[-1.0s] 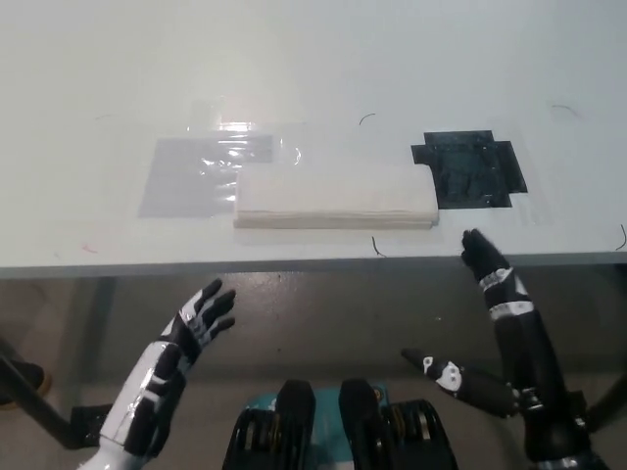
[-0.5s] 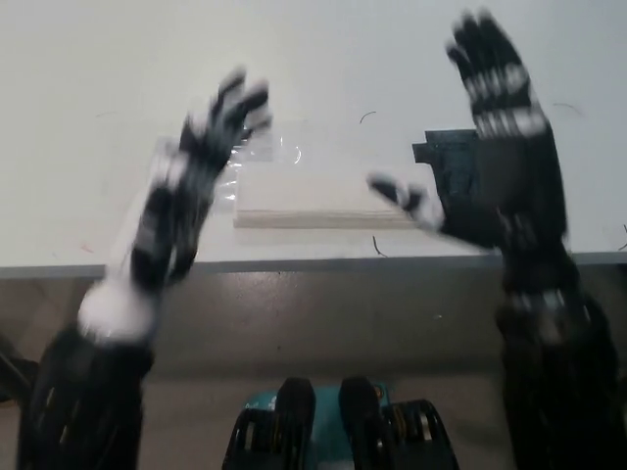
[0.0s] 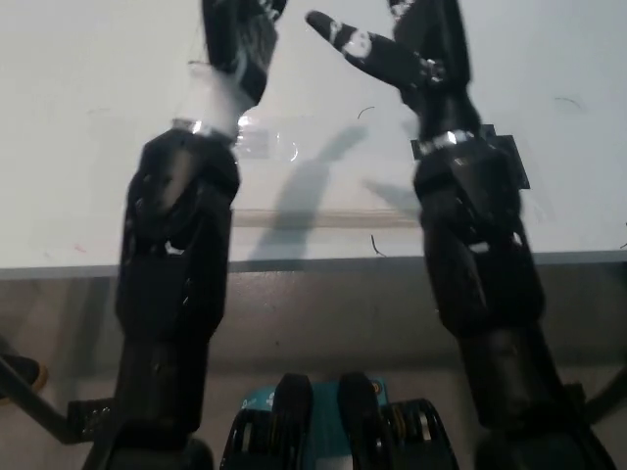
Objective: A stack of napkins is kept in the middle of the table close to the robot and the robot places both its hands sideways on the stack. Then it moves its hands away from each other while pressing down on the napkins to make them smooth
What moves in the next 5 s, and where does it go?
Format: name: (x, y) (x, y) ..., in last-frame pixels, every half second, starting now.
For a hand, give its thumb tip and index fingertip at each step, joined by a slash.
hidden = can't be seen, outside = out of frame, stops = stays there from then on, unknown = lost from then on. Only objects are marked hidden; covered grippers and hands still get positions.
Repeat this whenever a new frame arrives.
stack of white napkins: (336, 195) (336, 195) (336, 195) (336, 195) (336, 195) (336, 198) (337, 199) (346, 195) (351, 189) stops
left robot hand: (218, 0)/(266, 0) (277, 0)/(315, 0) (304, 16)/(329, 31) (307, 53)/(325, 74) (307, 85)/(315, 106) (309, 97)/(316, 114) (290, 109)/(304, 119) (163, 111)/(186, 122) (137, 113)/(162, 123) (135, 136)/(161, 140) (147, 235)/(176, 213)
right robot hand: (310, 17)/(400, 0) (301, 47)/(377, 0) (320, 86)/(373, 34) (325, 128)/(363, 69) (313, 163)/(346, 108) (315, 175)/(347, 116) (330, 151)/(382, 115) (371, 141)/(425, 108) (420, 145)/(472, 96) (465, 158)/(524, 86) (475, 212)/(563, 125)

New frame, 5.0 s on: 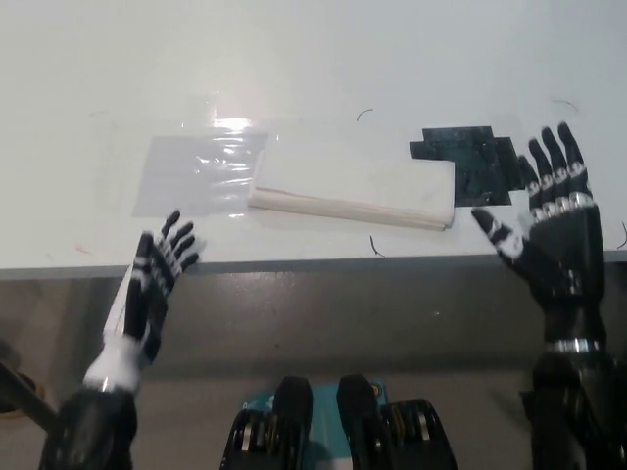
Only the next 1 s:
left robot hand: (147, 235)/(176, 213) (119, 327)/(155, 283) (131, 318)/(162, 282)
right robot hand: (475, 212)/(563, 125) (456, 339)/(552, 216) (432, 341)/(507, 237)

